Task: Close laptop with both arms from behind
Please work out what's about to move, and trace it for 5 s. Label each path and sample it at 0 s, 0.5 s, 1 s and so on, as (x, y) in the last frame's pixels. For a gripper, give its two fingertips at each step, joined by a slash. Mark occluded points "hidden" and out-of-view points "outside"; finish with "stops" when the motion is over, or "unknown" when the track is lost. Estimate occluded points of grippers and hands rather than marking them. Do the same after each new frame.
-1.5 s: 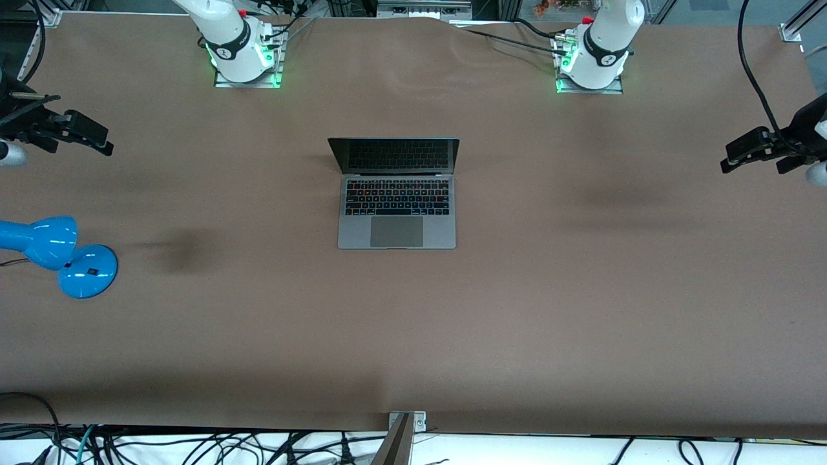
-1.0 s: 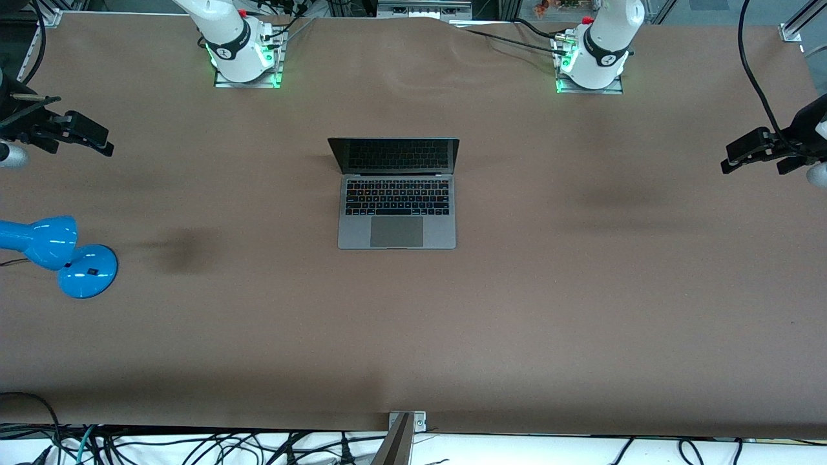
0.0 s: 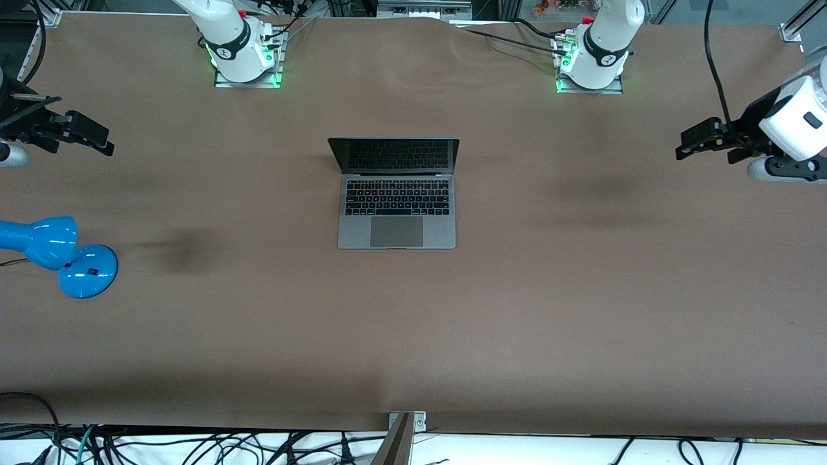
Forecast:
grey laptop: (395, 192) (395, 192) (395, 192) (395, 192) (395, 192) (395, 192) (395, 192) (395, 193) (396, 197) (396, 203) (397, 209)
robot's left gripper: (679, 154)/(727, 157) (615, 135)/(664, 134) (578, 129)/(626, 126) (527, 113)/(574, 109) (483, 90)/(526, 86) (455, 85)/(495, 79) (437, 93)/(464, 87) (444, 107)/(445, 107) (443, 131)/(444, 131) (445, 149)/(446, 149) (446, 172)/(447, 172)
robot's right gripper: (59, 148)/(110, 151) (59, 148)/(110, 151) (61, 147)/(112, 150) (126, 137)/(175, 133) (209, 128)/(254, 121) (296, 127)/(332, 123) (327, 118)/(333, 117) (339, 129)/(339, 129) (342, 144)/(342, 144) (340, 166)/(341, 166) (342, 187)/(343, 187)

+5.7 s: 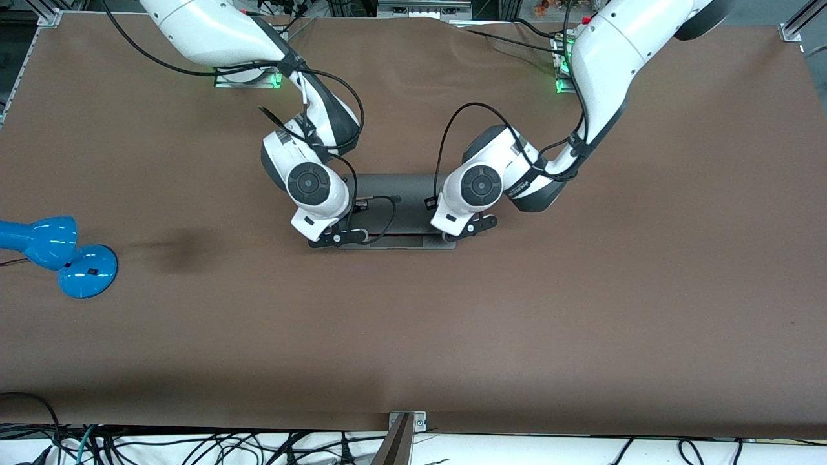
robot's left gripper: (444, 198)/(444, 198) (441, 209)/(441, 209) (442, 214)/(442, 214) (440, 221)/(449, 218) (446, 222)/(479, 210) (482, 204)/(522, 193) (564, 192)/(611, 184) (633, 153)/(684, 147) (661, 136)/(711, 136) (680, 123)/(734, 126) (670, 135)/(724, 139)
robot's right gripper: (345, 211)/(345, 211) (344, 222)/(345, 222) (346, 227)/(346, 227) (330, 238)/(347, 237) (268, 242)/(306, 239) (193, 255)/(232, 252) (117, 220)/(165, 219) (62, 158)/(116, 161) (64, 149)/(118, 152) (65, 145)/(119, 147) (71, 144)/(125, 146)

